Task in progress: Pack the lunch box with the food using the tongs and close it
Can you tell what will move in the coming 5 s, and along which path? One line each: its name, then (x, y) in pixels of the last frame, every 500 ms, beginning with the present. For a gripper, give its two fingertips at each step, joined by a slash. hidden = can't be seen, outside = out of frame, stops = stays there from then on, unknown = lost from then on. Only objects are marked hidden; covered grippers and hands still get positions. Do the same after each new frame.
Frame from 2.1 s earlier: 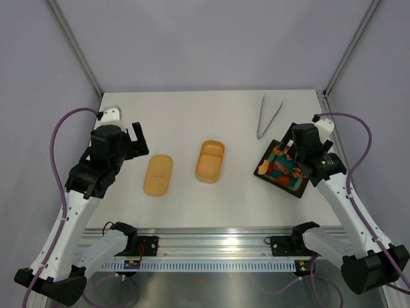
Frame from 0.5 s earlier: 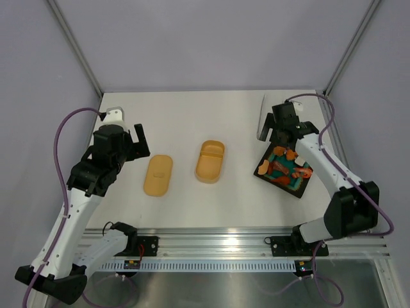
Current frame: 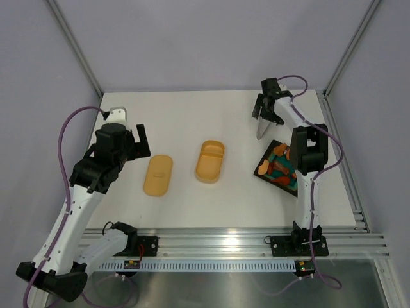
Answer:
metal tongs: (268, 117) (266, 118) (262, 119) (265, 126) (280, 148) (284, 160) (286, 171) (282, 174) (280, 173) stops
robot's left gripper: (120, 147)/(146, 143) (121, 150)/(147, 147) (122, 152)/(147, 149) (121, 152)/(146, 149) (123, 154)/(148, 150) (124, 156)/(149, 152) stops
robot's right gripper: (259, 119)/(277, 124) (255, 118)/(273, 123) (259, 118)/(265, 120) (261, 121)/(265, 122) (278, 157)/(282, 159) (279, 171)/(290, 174) (278, 172)/(290, 176) (275, 175)/(285, 178) (275, 175)/(283, 177) (276, 175)/(286, 178) (274, 178)/(284, 181)

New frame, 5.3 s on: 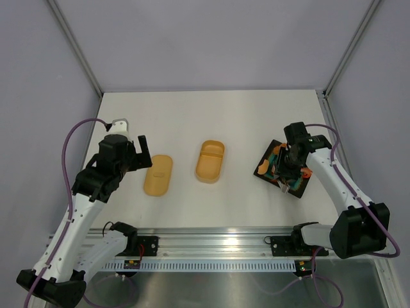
metal tongs: (280, 178) (282, 175) (284, 172) (285, 171) (279, 166) (254, 165) (253, 166) (264, 165) (272, 170) (270, 175) (269, 175)
yellow lunch box: (210, 161) (210, 161) (210, 161) (212, 162) (234, 163) stops
dark red sausage: (270, 168) (274, 164) (278, 160) (280, 157) (271, 153) (239, 155) (232, 164) (229, 168) stops
robot's left gripper: (124, 158)/(149, 154) (138, 161)/(161, 157) (173, 161)/(192, 156) (202, 159)/(217, 154) (221, 161)/(236, 157) (192, 138)/(207, 132) (180, 145)/(196, 138) stops
robot's right gripper: (275, 178)/(282, 181) (276, 178)/(282, 180) (280, 172)/(285, 174) (281, 171)/(287, 173) (274, 166)/(280, 168) (248, 167)/(254, 168) (240, 171)/(252, 173) (259, 160)/(268, 162) (265, 170)/(278, 174) (264, 176)/(276, 180) (265, 176)/(272, 179)

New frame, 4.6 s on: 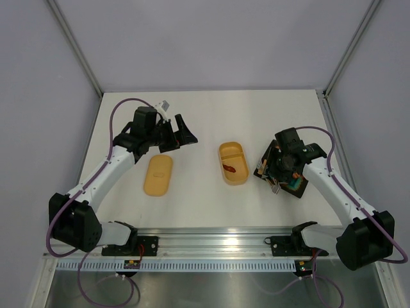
metal tongs: (269, 176) (269, 175) (273, 174) (273, 166) (255, 164) (270, 167) (285, 170) (289, 184) (288, 189) (284, 190) (281, 192)
light orange salmon slice: (263, 167) (263, 167) (266, 166) (264, 157) (243, 156) (242, 163) (242, 169) stops
robot's right gripper: (263, 176)/(275, 181) (266, 176)/(273, 179) (271, 176)/(278, 179) (270, 166)/(277, 169) (249, 165)/(256, 166) (246, 168)/(258, 170) (279, 169)/(287, 172) (285, 189)/(293, 195) (280, 189)/(289, 197) (276, 188)/(287, 197) (276, 188)/(283, 193)

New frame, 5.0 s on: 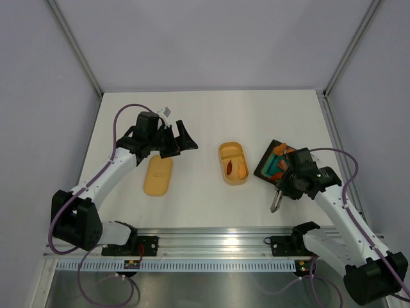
metal tongs: (281, 193) (282, 186) (282, 181) (282, 178) (281, 180) (280, 181) (281, 180) (283, 175) (278, 174) stops
red-orange chicken drumstick: (277, 176) hidden hidden hidden hidden hidden (273, 168) (273, 166) (271, 167) (268, 169) (268, 169)
robot's right gripper: (277, 188)/(283, 192) (277, 184)/(284, 189) (275, 179)/(287, 186) (275, 179)/(288, 187) (278, 183)/(287, 189) (276, 187)/(280, 189) (273, 183)/(277, 185) (279, 174)/(285, 177) (273, 174)/(287, 181) (269, 173)/(283, 180) (271, 175)/(280, 179)

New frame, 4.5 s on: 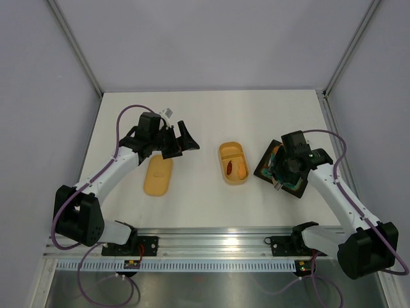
metal tongs: (275, 173) (276, 174) (277, 174) (279, 175) (280, 176) (282, 176) (284, 176) (284, 176) (284, 175) (286, 175) (288, 175)
robot's right gripper: (269, 173)/(283, 180) (271, 175)/(280, 179) (271, 174)/(284, 181) (269, 178)/(280, 184) (272, 177)/(280, 182) (275, 177)/(285, 182) (276, 176)/(289, 183) (278, 173)/(291, 180) (277, 175)/(290, 181) (277, 174)/(291, 180) (281, 172)/(294, 179)

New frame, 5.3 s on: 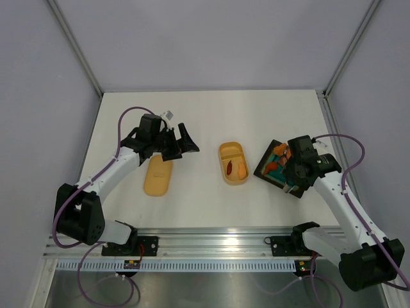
metal tongs: (290, 176) (289, 180) (288, 182) (289, 183) (289, 183) (287, 178) (277, 172) (267, 172) (266, 174) (277, 173) (287, 172)
small brown food piece: hidden hidden hidden hidden hidden (286, 158) (274, 156) (255, 157) (242, 159) (238, 159) (234, 159)
robot's right gripper: (286, 175)/(298, 183) (285, 180)/(297, 189) (284, 179)/(295, 188) (282, 181)/(292, 189) (284, 183)/(290, 188) (284, 176)/(289, 180) (273, 171)/(278, 175) (263, 171)/(268, 174) (250, 177)/(256, 178) (251, 176)/(258, 177) (280, 171)/(281, 171)

